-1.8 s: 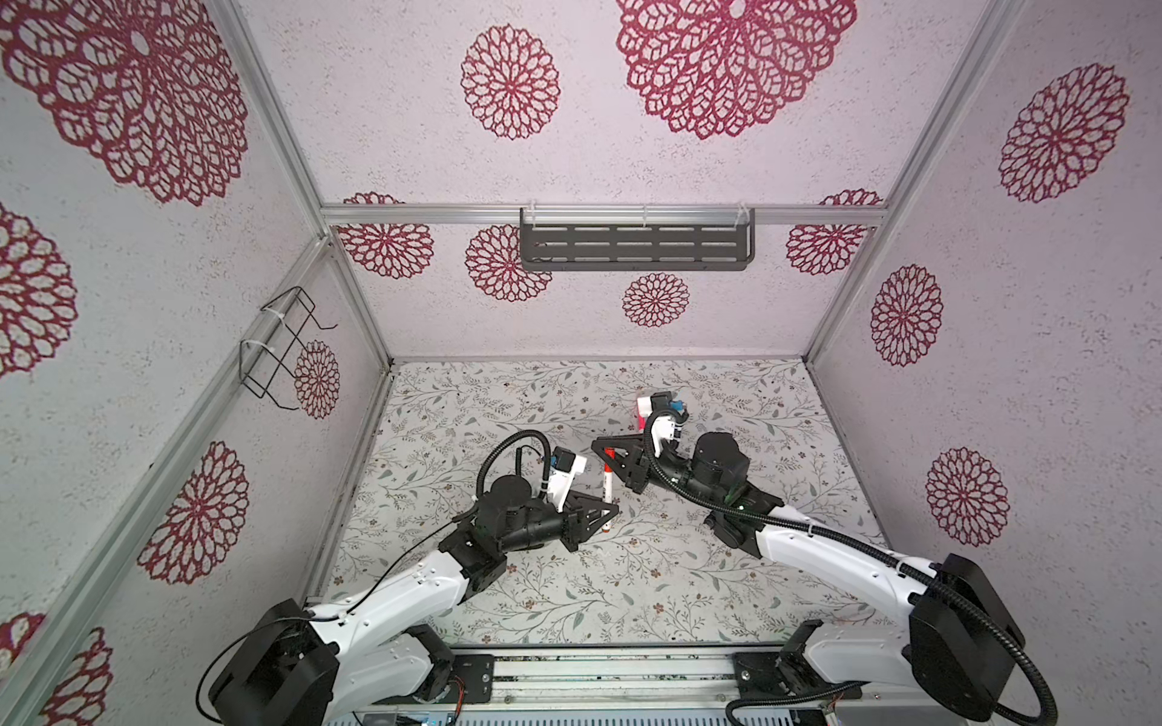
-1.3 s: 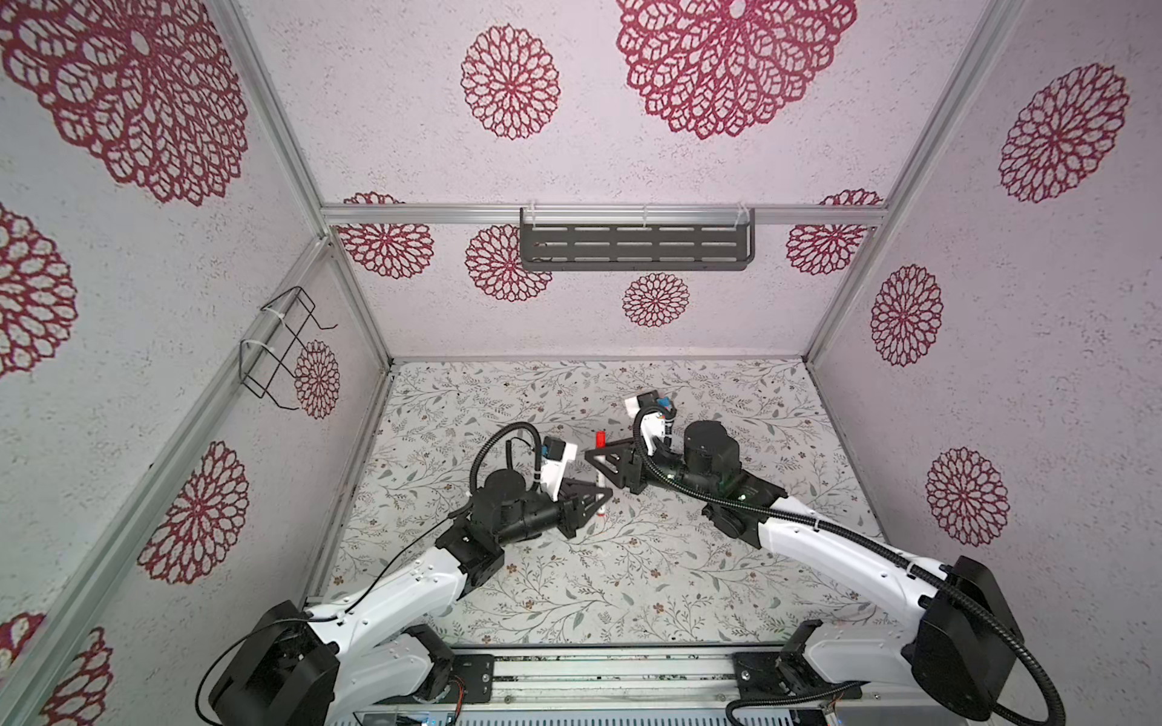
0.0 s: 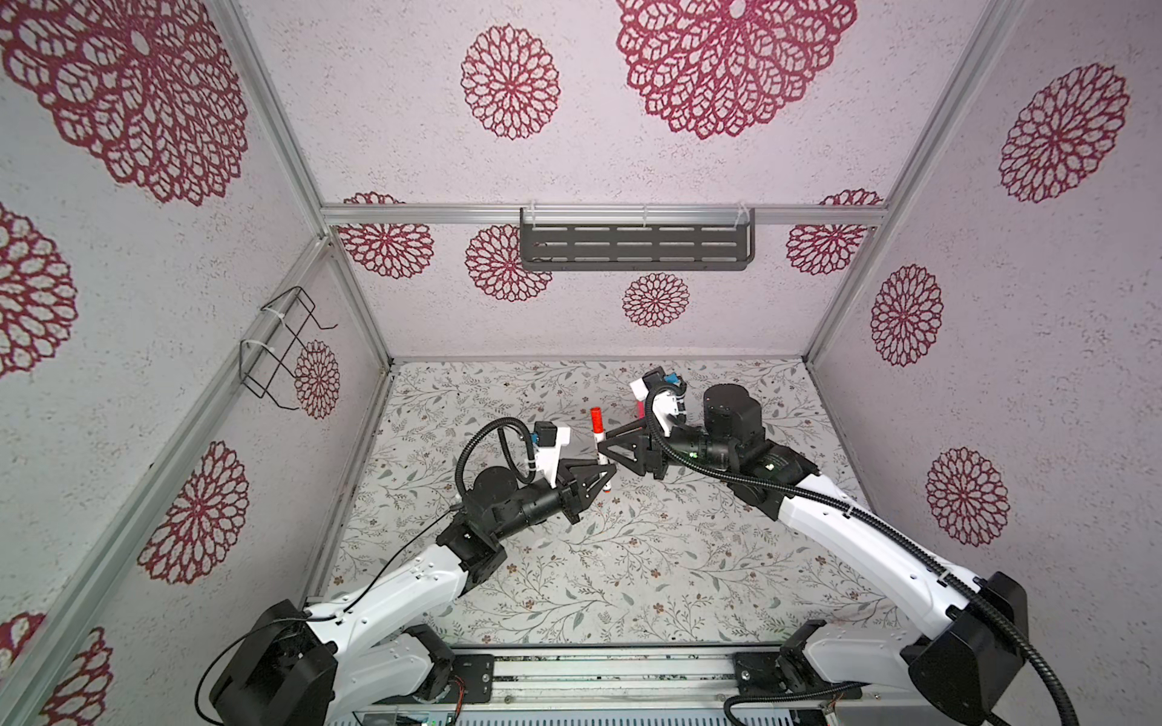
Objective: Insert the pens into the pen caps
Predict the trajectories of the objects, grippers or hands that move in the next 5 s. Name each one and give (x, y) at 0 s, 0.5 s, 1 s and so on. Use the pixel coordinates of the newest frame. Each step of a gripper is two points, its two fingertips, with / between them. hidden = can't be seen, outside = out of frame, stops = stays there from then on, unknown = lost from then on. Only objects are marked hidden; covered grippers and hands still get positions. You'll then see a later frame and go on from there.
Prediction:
white pen with red tip: (601, 456) (601, 456) (648, 451) (695, 446) (694, 421) (680, 413) (668, 413) stops
red pen cap: (596, 419) (597, 417) hidden hidden hidden hidden (659, 390) stops
robot's left gripper: (610, 465)/(614, 468) (611, 464)/(615, 467) (586, 454)/(607, 461) (567, 458)/(591, 463) (555, 462)/(579, 466) (546, 461)/(571, 466) (537, 463)/(563, 468) (531, 464)/(558, 469) stops
robot's right gripper: (598, 447)/(606, 437) (595, 448)/(598, 444) (631, 421)/(635, 420) (695, 432)/(701, 433) (695, 403)/(701, 404) (676, 400)/(681, 401) (658, 400)/(670, 403) (654, 398)/(672, 403) (667, 375)/(690, 380) (679, 400)/(699, 407) (666, 402)/(681, 410)

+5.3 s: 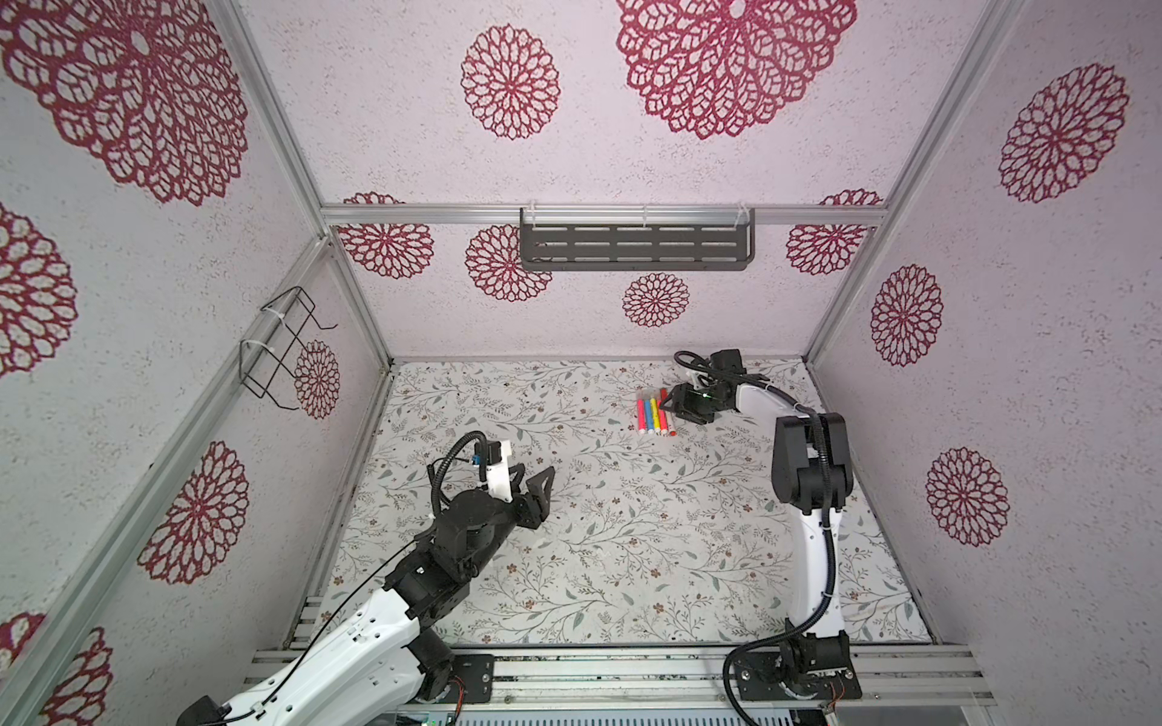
robot's left gripper: (525, 467)/(553, 470) (521, 467)/(549, 470) (476, 462)/(523, 459) (410, 482)/(465, 465) (393, 502)/(444, 481) (375, 515)/(423, 488) (363, 507)/(407, 477) (385, 456)/(430, 438) stops
robot's right gripper: (660, 405)/(676, 412) (655, 406)/(670, 413) (688, 384)/(719, 390) (754, 453)/(805, 462) (758, 500)/(808, 511) (759, 487)/(809, 499) (758, 477)/(808, 487) (755, 466)/(804, 475) (762, 457)/(810, 467) stops

